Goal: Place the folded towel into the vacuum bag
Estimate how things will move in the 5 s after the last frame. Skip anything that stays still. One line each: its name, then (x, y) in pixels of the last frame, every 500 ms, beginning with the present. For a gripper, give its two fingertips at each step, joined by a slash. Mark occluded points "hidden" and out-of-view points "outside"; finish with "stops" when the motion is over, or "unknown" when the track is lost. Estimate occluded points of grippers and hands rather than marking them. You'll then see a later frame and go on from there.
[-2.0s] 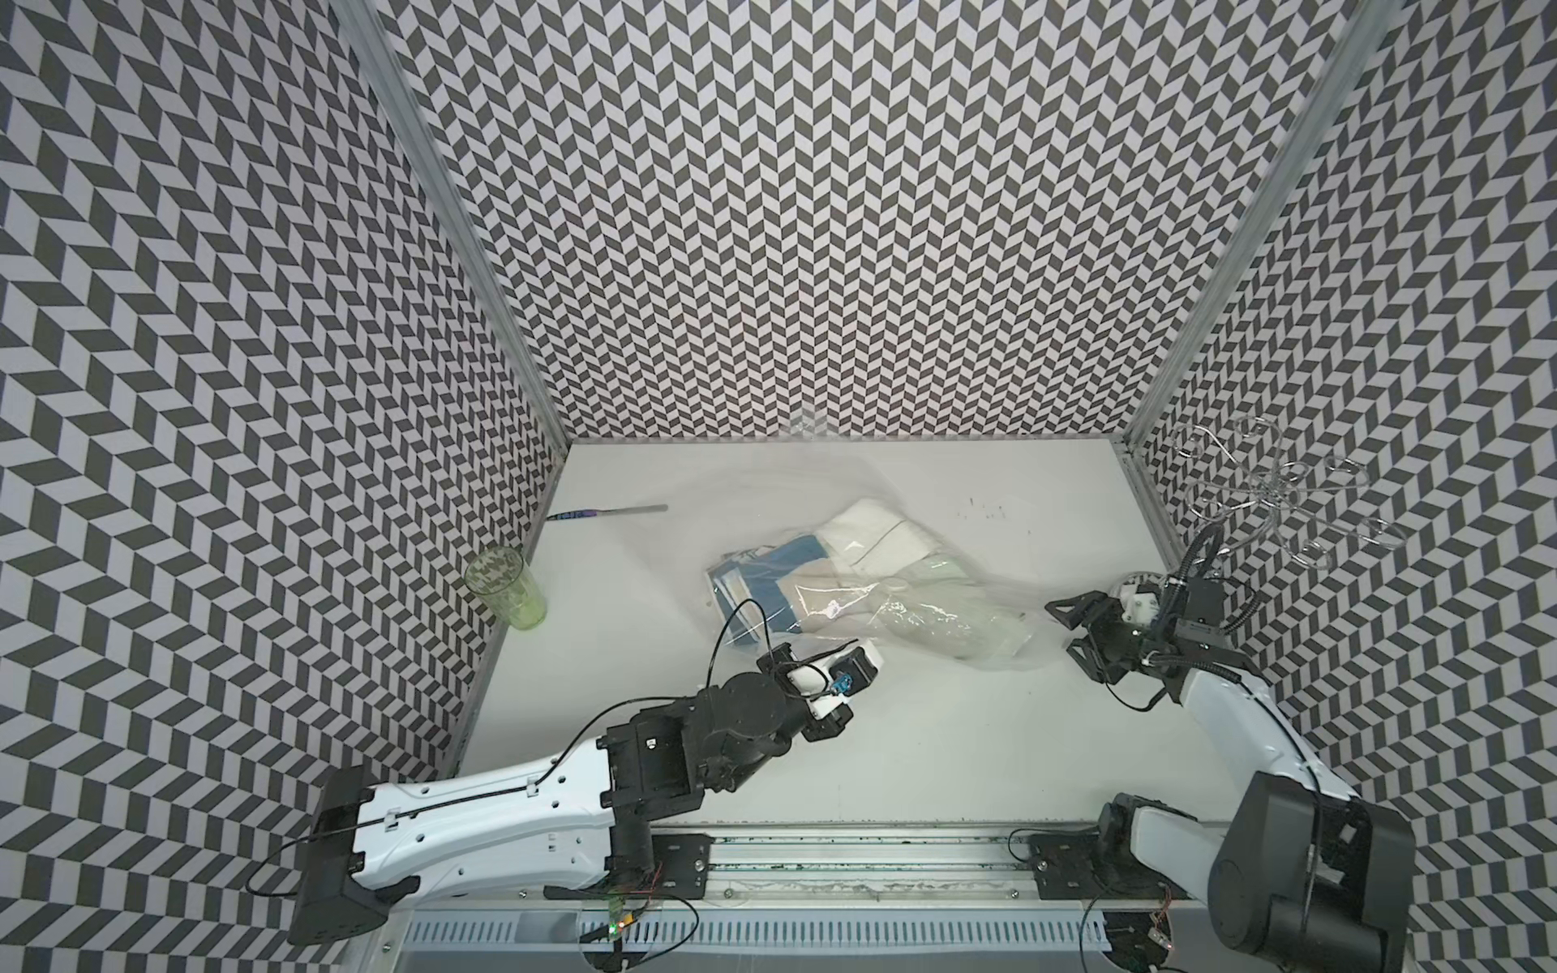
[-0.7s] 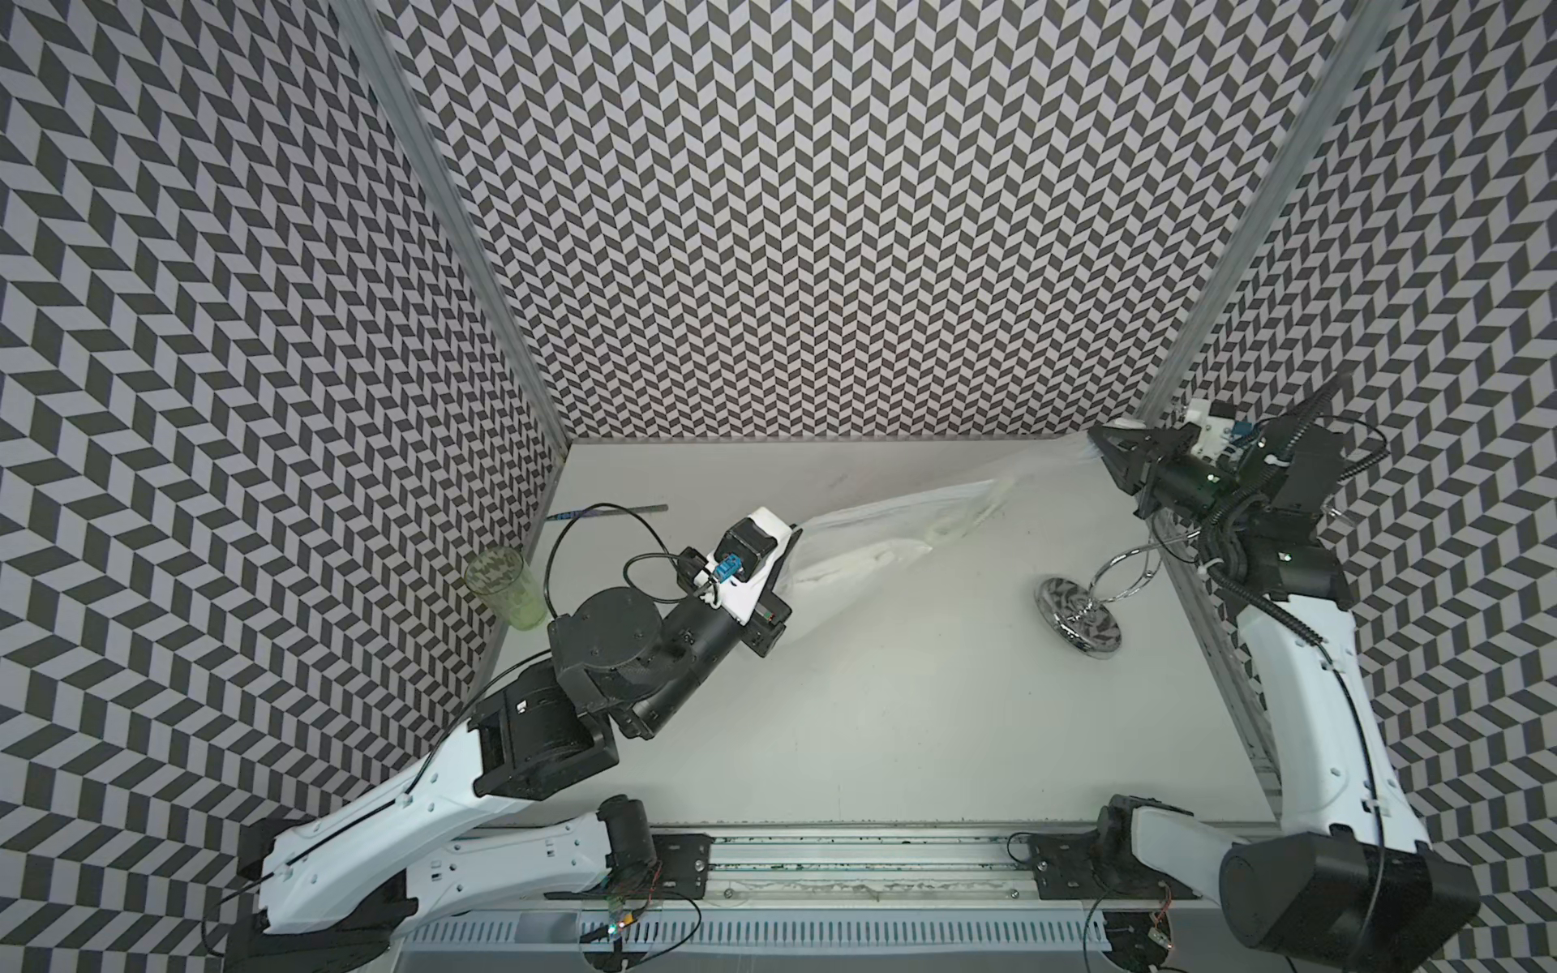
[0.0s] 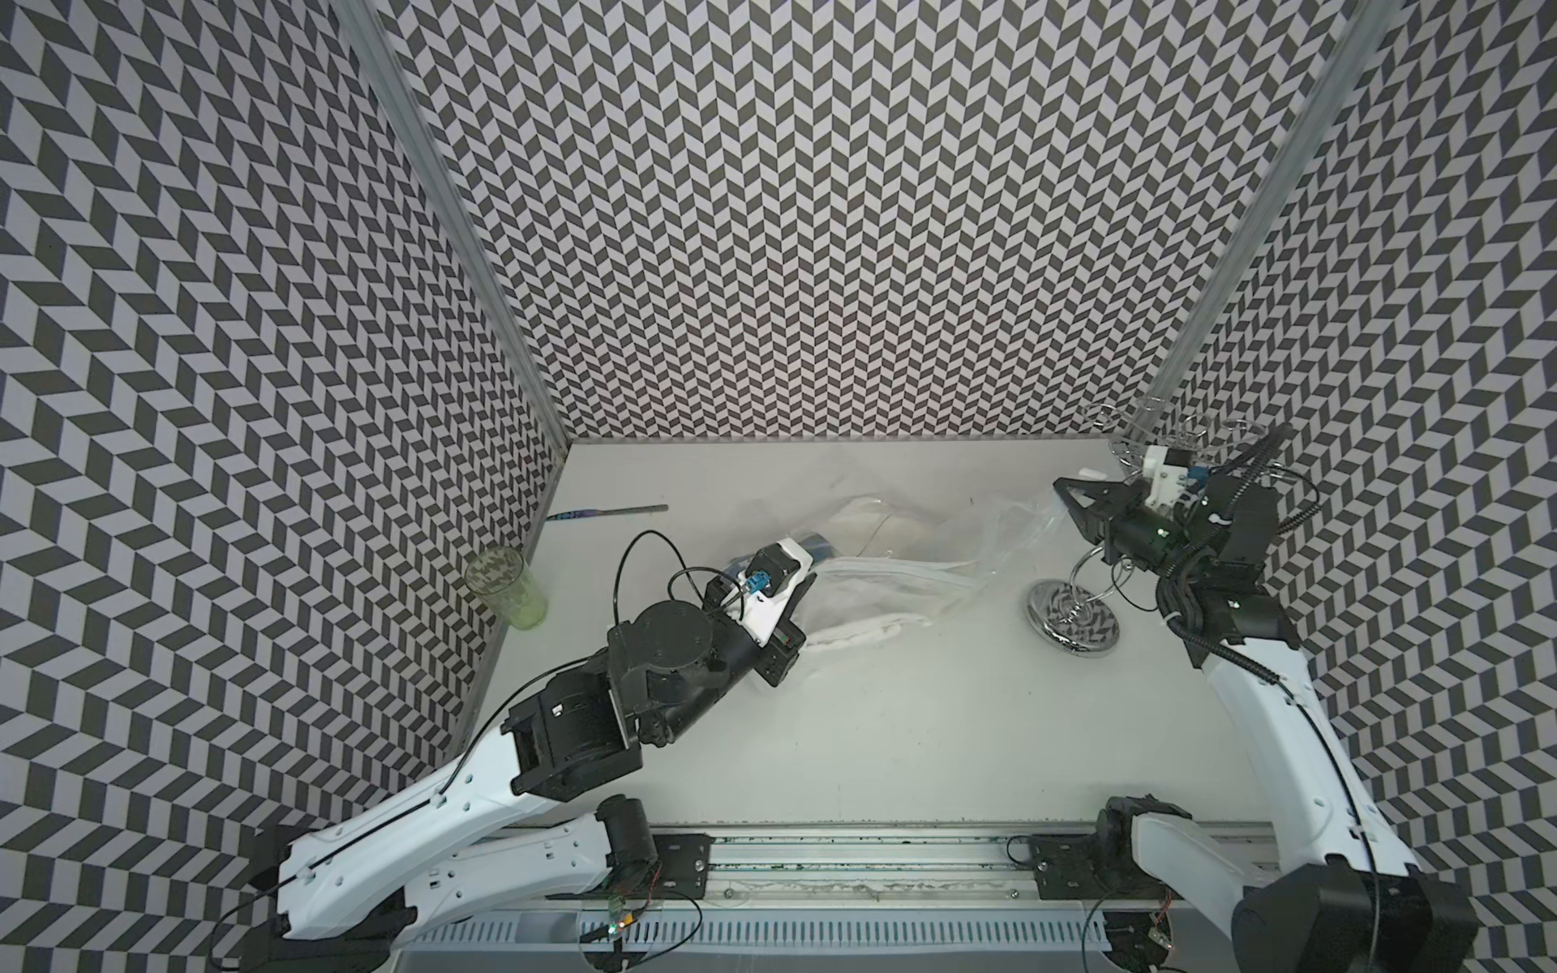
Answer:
clear vacuum bag with folded towels: (871, 564) (861, 589) (856, 606) (864, 622) (869, 641) (874, 648) (879, 665) (883, 681) stops
robot's left gripper: (809, 572)/(811, 574) (781, 589)/(782, 590) (790, 612)/(791, 613) (805, 621)/(823, 633) (870, 577)/(895, 595) (882, 585)/(905, 604) (869, 611)/(891, 626) (844, 609)/(865, 617) (782, 586)/(803, 586) (791, 614)/(810, 614) (796, 617)/(815, 618)
robot's right gripper: (1054, 483)/(1054, 485) (1023, 522)/(1024, 523) (1016, 535)/(1030, 547) (1010, 544)/(1041, 561) (1010, 543)/(1040, 569) (1017, 545)/(1047, 574) (992, 570)/(1008, 576) (910, 611)/(939, 610) (969, 684)/(995, 689) (1017, 653)/(1046, 665) (1034, 617)/(1072, 638)

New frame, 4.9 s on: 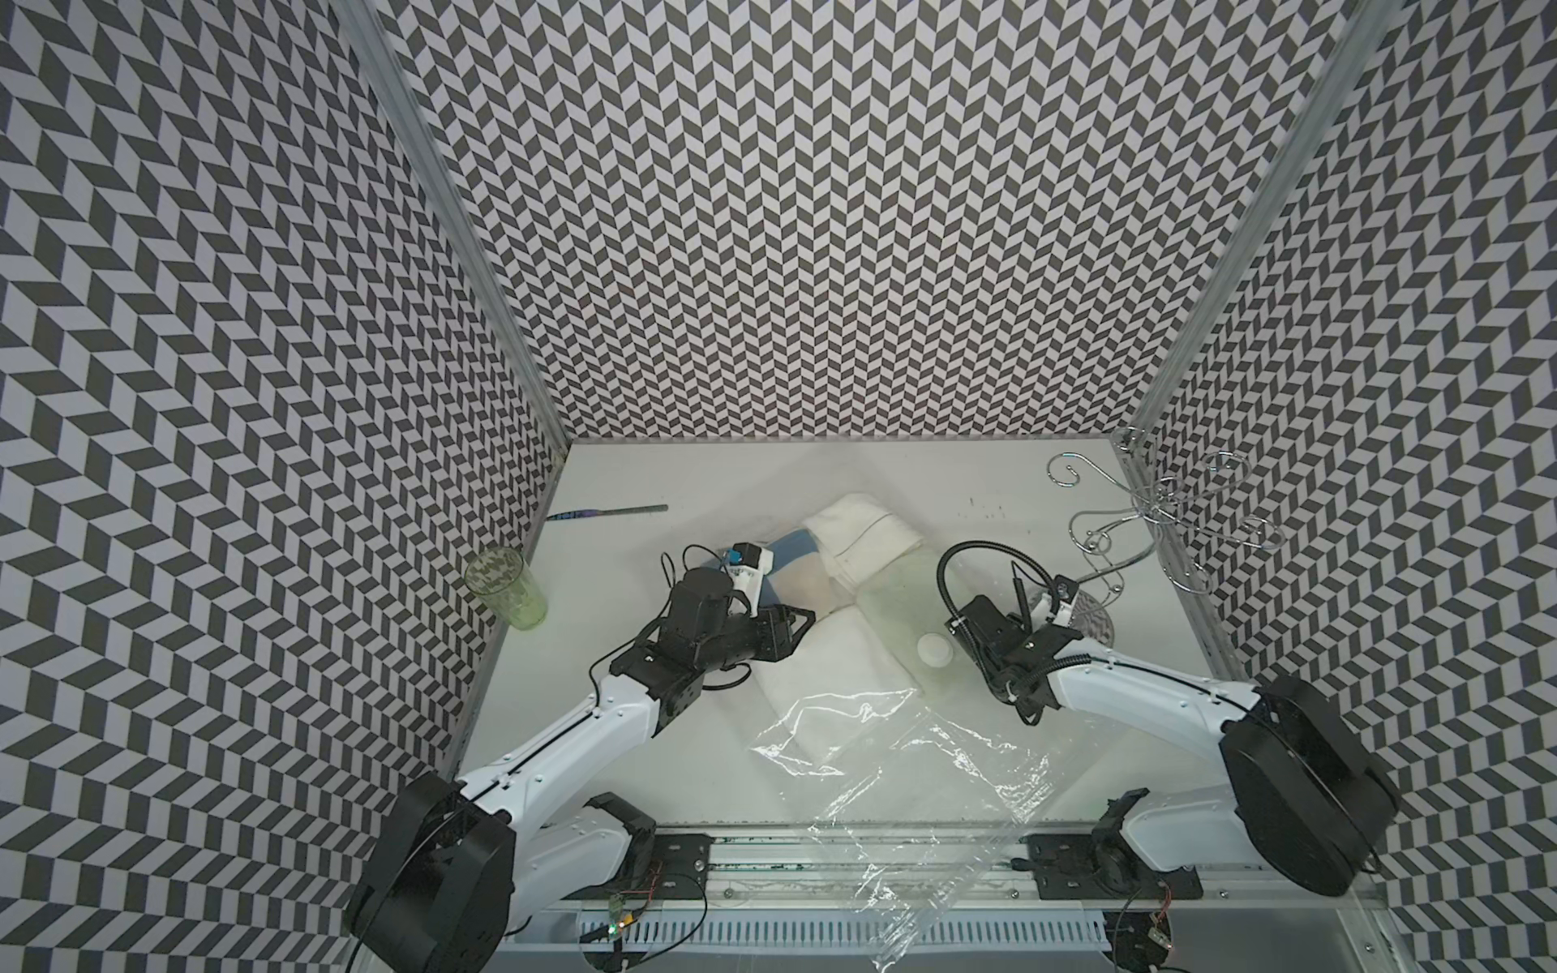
clear vacuum bag with folded towels: (883, 681) (883, 681) (883, 681) (883, 681) (883, 681) (883, 681) (875, 681) (863, 642) (833, 630) (805, 628) (805, 628)
robot's left gripper: (795, 616)/(814, 617) (799, 620)/(818, 621) (801, 623)/(819, 625) (803, 625)/(821, 627) (803, 625)/(821, 627) (802, 625)/(820, 628) (784, 661)/(802, 656) (796, 588)/(813, 579) (776, 575)/(799, 567) (830, 624)/(855, 625) (873, 624)/(899, 653)
robot's right gripper: (1030, 627)/(1068, 647) (1048, 596)/(1079, 616) (1059, 591)/(1078, 606) (1076, 579)/(1079, 582) (1049, 565)/(1061, 574) (1007, 582)/(1027, 594) (988, 612)/(1003, 619) (964, 626)/(978, 629) (919, 636)/(949, 636) (948, 716)/(992, 725) (954, 711)/(960, 714)

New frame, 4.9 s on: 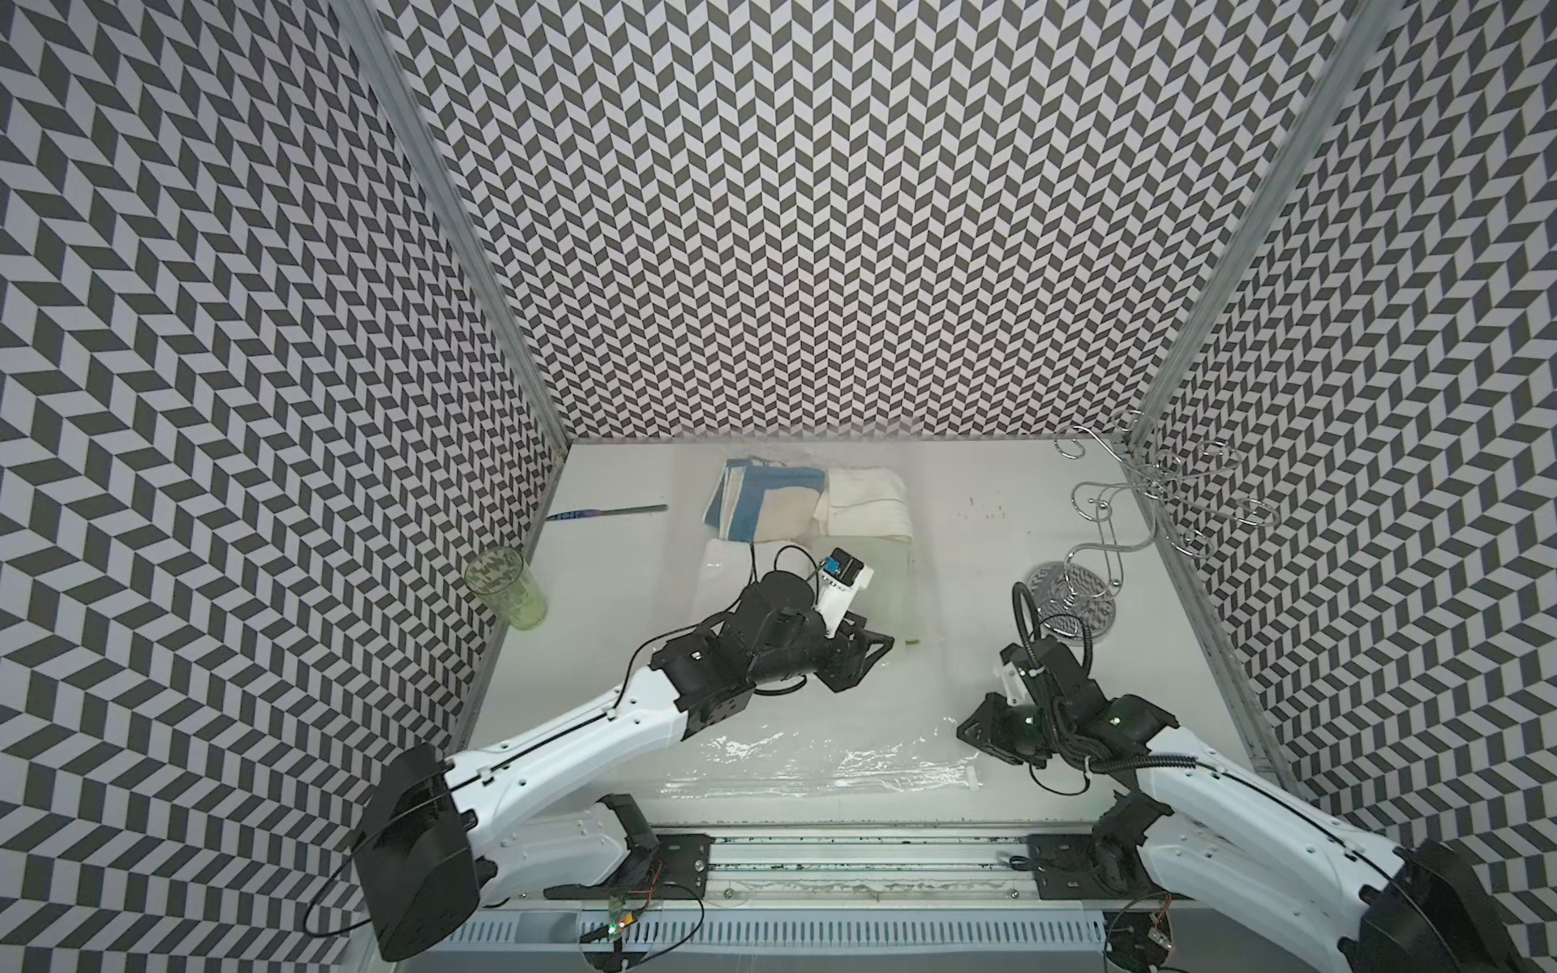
clear vacuum bag with folded towels: (805, 628) (805, 628) (805, 628) (803, 624) (800, 619) (800, 618) (794, 612) (783, 602) stops
robot's left gripper: (866, 624)/(892, 644) (908, 703)/(927, 765) (869, 635)/(902, 684) (877, 651)/(907, 700) (895, 701)/(919, 767) (883, 683)/(902, 726) (883, 685)/(883, 687) (877, 647)/(878, 649) (867, 640)/(868, 641) stops
robot's right gripper: (957, 733)/(966, 737) (940, 648)/(941, 649) (953, 684)/(981, 706) (946, 746)/(947, 747) (936, 669)/(936, 670) (940, 661)/(940, 663) (952, 640)/(956, 657) (963, 650)/(982, 644) (914, 643)/(943, 615) (923, 614)/(956, 569) (921, 586)/(942, 538)

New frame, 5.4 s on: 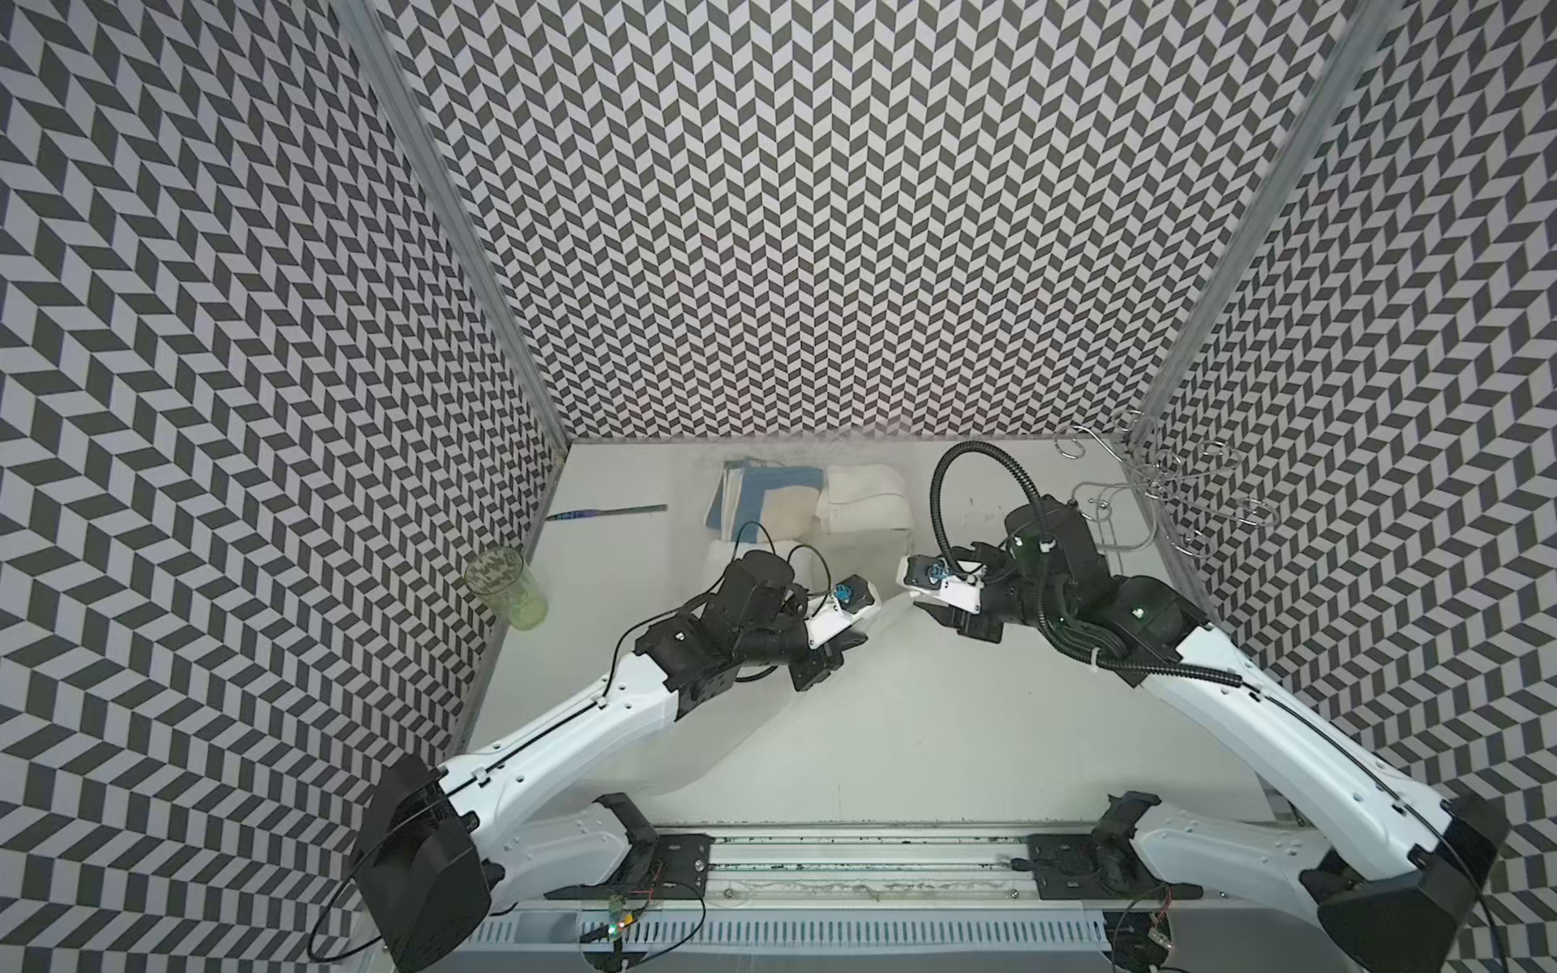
clear vacuum bag with folded towels: (776, 596) (776, 596) (778, 599) (779, 602) (784, 606) (786, 608) (786, 608) (787, 609) (792, 613) stops
robot's left gripper: (864, 637)/(865, 639) (863, 637)/(863, 638) (892, 590)/(904, 629) (928, 602)/(930, 611) (925, 605)/(927, 618) (922, 605)/(925, 624) (923, 603)/(928, 622) (924, 609)/(925, 615) (917, 612)/(919, 618) (910, 628)/(912, 635) (926, 649)/(927, 656)
robot's right gripper: (917, 602)/(922, 567) (921, 594)/(922, 592) (920, 602)/(921, 600) (921, 611)/(921, 609) (928, 612)/(928, 610) (924, 615)/(925, 613) (924, 615)/(924, 613) (926, 616)/(927, 613) (931, 619)/(931, 617) (933, 635)/(933, 626) (930, 643)/(931, 618)

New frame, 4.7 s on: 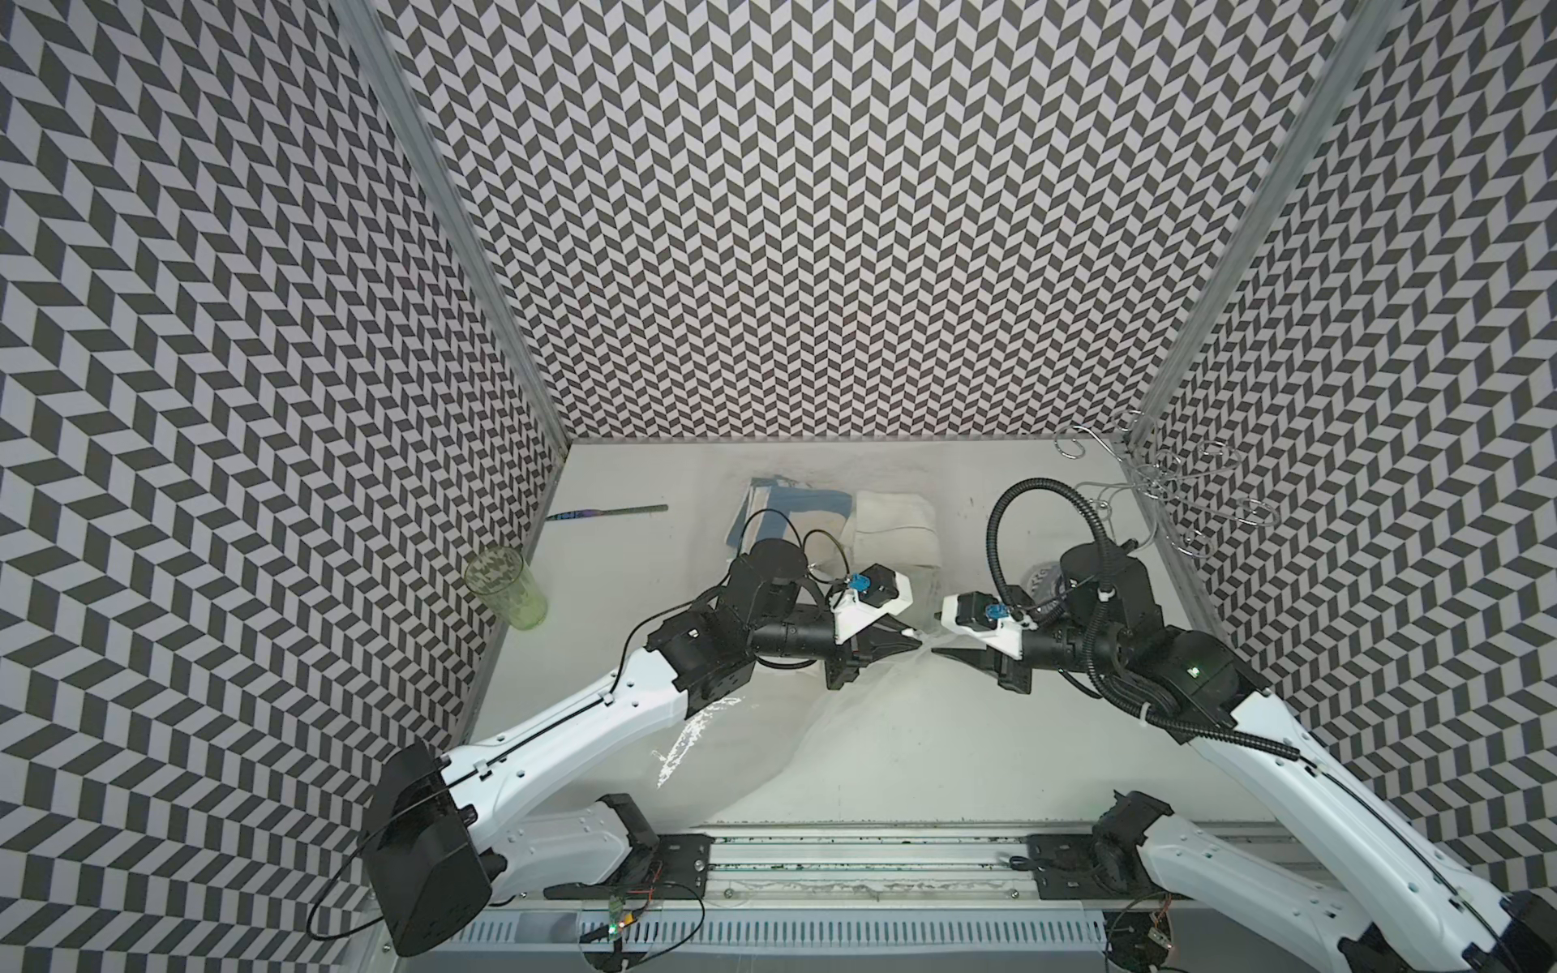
robot's left gripper: (918, 636)/(919, 642) (926, 650)/(927, 657) (925, 639)/(927, 656) (937, 628)/(941, 656) (937, 632)/(940, 658) (935, 637)/(937, 644) (928, 643)/(929, 650) (922, 647)/(923, 654) (912, 664)/(915, 680) (907, 680)/(907, 682) (906, 679)/(906, 680)
robot's right gripper: (933, 650)/(936, 619) (928, 655)/(928, 629) (925, 649)/(925, 647) (933, 650)/(933, 647) (931, 647)/(931, 645) (931, 647)/(931, 644) (938, 649)/(938, 647) (936, 651)/(937, 649) (941, 654)/(942, 651) (930, 667)/(931, 649) (925, 665)/(925, 658)

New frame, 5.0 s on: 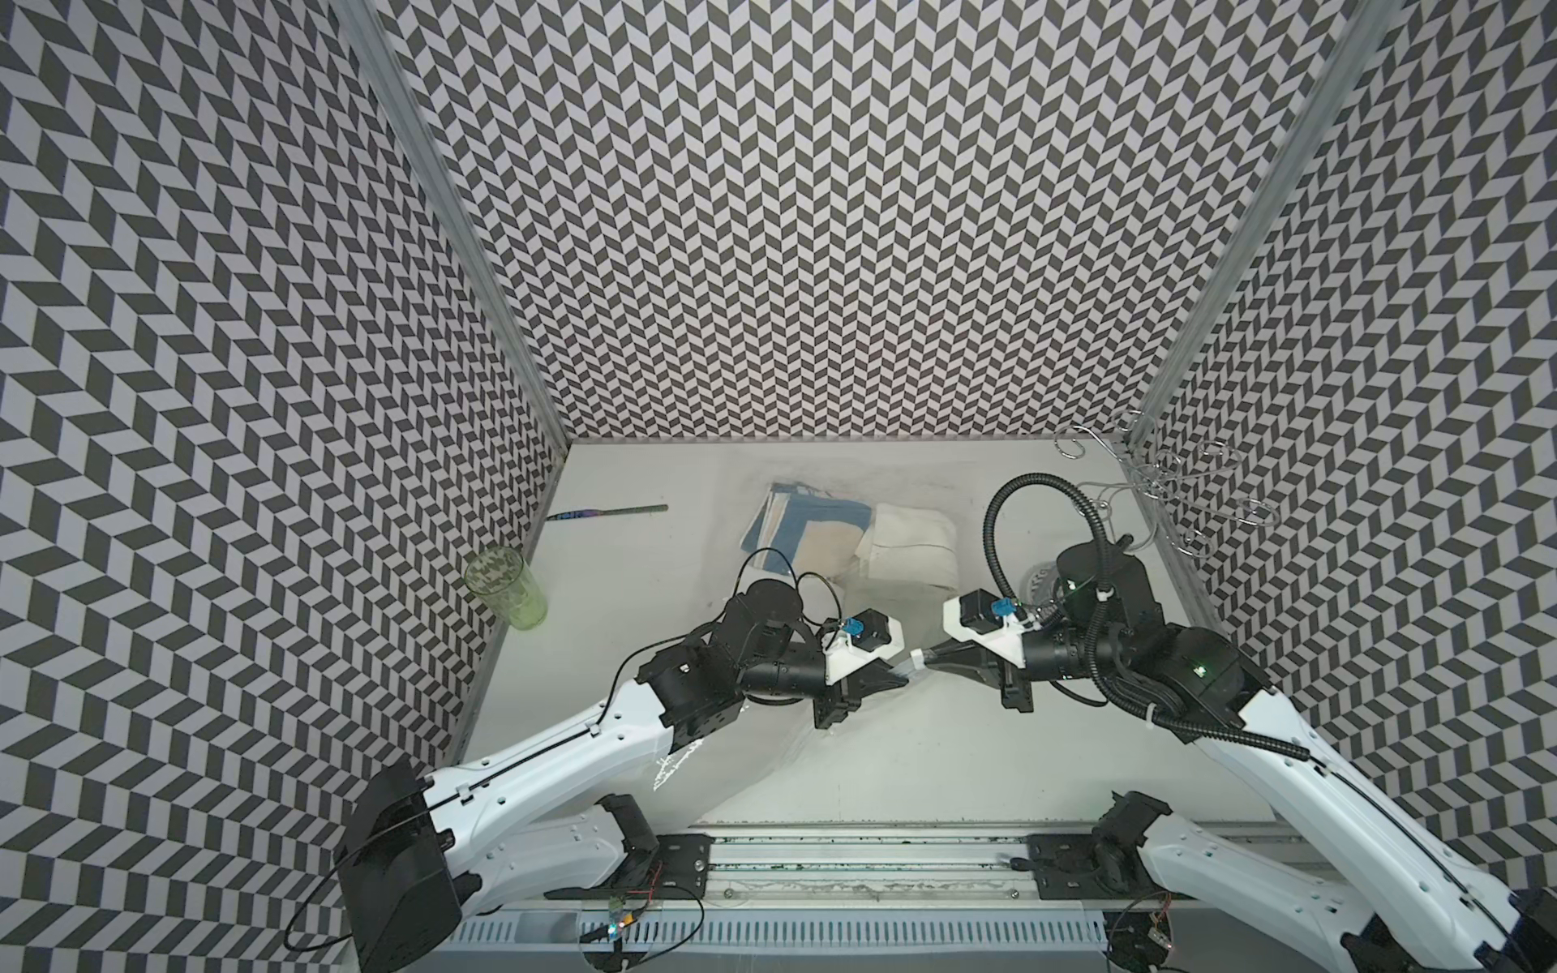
robot's right gripper: (925, 665)/(925, 658) (925, 679)/(925, 676) (923, 675)/(923, 672) (923, 668)/(923, 665) (928, 674)/(928, 672) (914, 676)/(914, 674) (914, 668)/(914, 665) (914, 667)/(914, 665) (910, 676)/(910, 670) (905, 678)/(905, 675) (941, 631)/(941, 629)

